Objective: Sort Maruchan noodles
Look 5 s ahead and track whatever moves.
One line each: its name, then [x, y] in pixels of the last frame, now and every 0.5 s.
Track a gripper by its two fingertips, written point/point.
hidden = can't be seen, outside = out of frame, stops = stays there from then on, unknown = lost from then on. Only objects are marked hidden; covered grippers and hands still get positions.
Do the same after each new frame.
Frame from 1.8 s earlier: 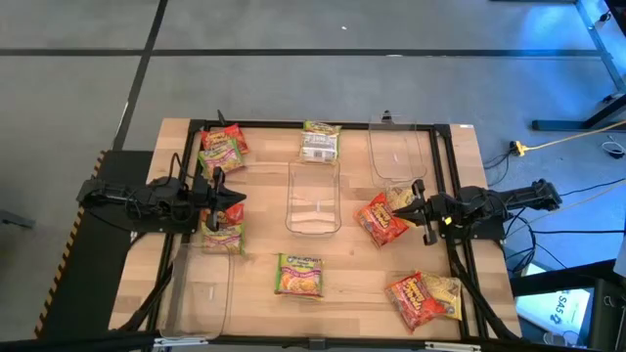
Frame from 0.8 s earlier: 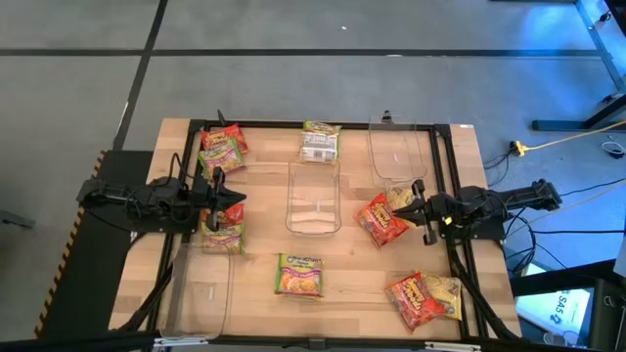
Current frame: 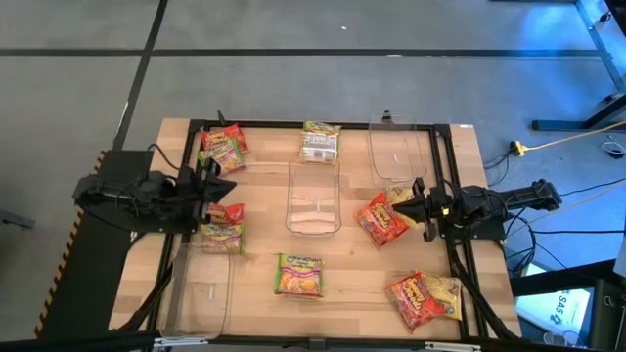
green and pink noodle packet: [299, 276] [299, 276] [299, 276] [299, 276] [299, 276] [299, 277] [300, 280] [303, 280] [306, 275] [312, 266] [324, 259]
robot's left gripper: [238, 185]/[238, 185] [278, 211]/[278, 211] [305, 230]/[305, 230] [299, 228]/[300, 237] [290, 245]/[292, 254] [290, 256]/[292, 264] [286, 270]/[287, 277] [290, 276]/[290, 276] [298, 268]/[298, 268] [307, 267]/[307, 267] [319, 262]/[319, 262]
robot's right gripper: [393, 209]/[393, 208] [393, 210]/[393, 210] [394, 217]/[394, 217] [395, 219]/[395, 219] [395, 219]/[395, 218] [394, 219]/[394, 219] [394, 219]/[394, 219] [394, 219]/[394, 218] [394, 218]/[394, 218] [392, 227]/[387, 214] [385, 230]/[378, 216]

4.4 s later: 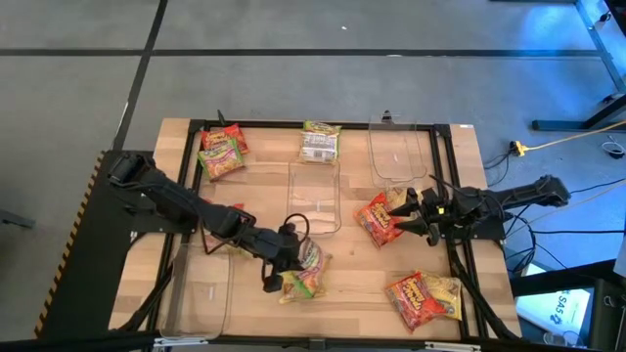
green and pink noodle packet: [309, 268] [322, 260] [332, 254] [331, 254] [330, 252] [330, 247] [329, 239] [329, 231] [327, 226] [325, 222] [323, 220]
robot's left gripper: [305, 269]/[305, 269] [318, 263]/[318, 263] [322, 256]/[322, 256] [322, 256]/[322, 256] [322, 255]/[322, 255] [324, 246]/[324, 248] [309, 223]/[309, 235] [316, 200]/[319, 214] [323, 197]/[325, 216] [323, 209]/[324, 228] [320, 211]/[321, 225]
robot's right gripper: [393, 225]/[389, 215] [386, 230]/[380, 217] [372, 234]/[366, 221] [348, 250]/[342, 235] [346, 258]/[338, 243] [341, 255]/[337, 248] [338, 236]/[337, 231] [337, 238]/[336, 233] [337, 232]/[337, 227] [333, 227]/[332, 221] [330, 226]/[330, 219]

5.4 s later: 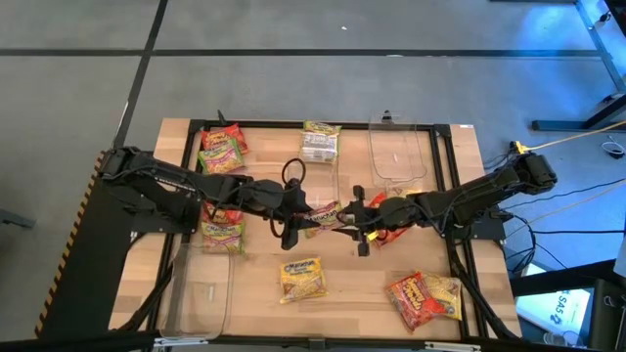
green and pink noodle packet: [322, 219] [312, 189] [312, 164] [314, 169] stops
robot's left gripper: [320, 216]/[320, 224] [311, 189]/[311, 196] [310, 166]/[310, 172] [312, 171]/[312, 177] [312, 170]/[313, 178] [310, 161]/[312, 171] [308, 172]/[310, 183] [262, 202]/[265, 213] [232, 202]/[238, 210] [226, 211]/[232, 223] [219, 218]/[224, 230]
robot's right gripper: [330, 228]/[329, 216] [367, 220]/[366, 203] stops

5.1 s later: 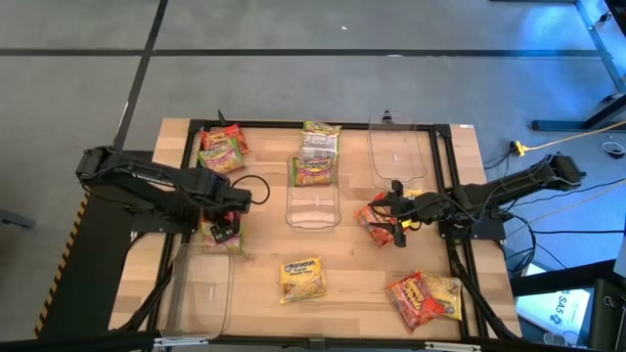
green and pink noodle packet: [223, 238] [223, 237] [222, 236] [236, 229] [264, 211] [293, 191] [316, 180] [314, 181] [313, 186] stops
robot's left gripper: [216, 219]/[221, 232] [218, 228]/[222, 238] [222, 233]/[222, 234] [237, 227]/[237, 227] [256, 208]/[256, 208] [283, 188]/[283, 188] [312, 175]/[312, 175] [312, 180]/[312, 180] [312, 186]/[312, 186] [311, 180]/[313, 188] [297, 171]/[300, 179]

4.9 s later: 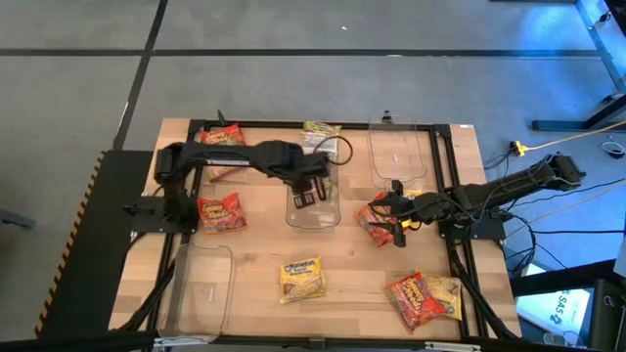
green and pink noodle packet: [221, 159] [221, 159] [221, 159] [221, 159] [221, 159] [221, 159] [221, 159] [221, 159] [221, 160] [224, 160] [236, 160]
robot's left gripper: [303, 175]/[305, 183] [264, 149]/[269, 156] [232, 138]/[237, 144] [215, 141]/[221, 146] [216, 136]/[225, 142] [216, 141]/[224, 148] [218, 144]/[225, 150] [220, 145]/[227, 149] [225, 148]/[225, 148] [228, 148]/[228, 148] [237, 150]/[237, 150]

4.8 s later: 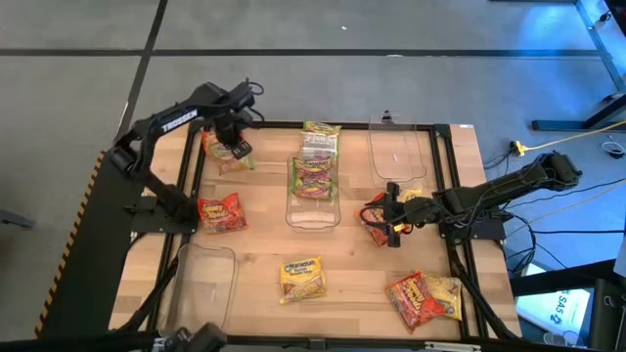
green and pink noodle packet: [231, 157] [245, 163] [266, 171] [288, 180] [309, 188] [308, 187] [307, 187] [310, 187] [323, 193] stops
robot's left gripper: [234, 149]/[234, 149] [246, 157]/[246, 157] [267, 171]/[267, 171] [289, 178]/[289, 178] [295, 177]/[295, 177] [299, 184]/[299, 184] [302, 186]/[302, 186] [302, 180]/[303, 187] [303, 175]/[305, 193] [307, 190]/[307, 208] [307, 191]/[307, 208]
robot's right gripper: [365, 223]/[365, 207] [361, 222]/[362, 206] [358, 219]/[359, 202] [340, 204]/[345, 185] [318, 202]/[323, 184] [305, 195]/[311, 178] [304, 201]/[306, 188] [309, 197]/[311, 189] [321, 202]/[321, 195] stops

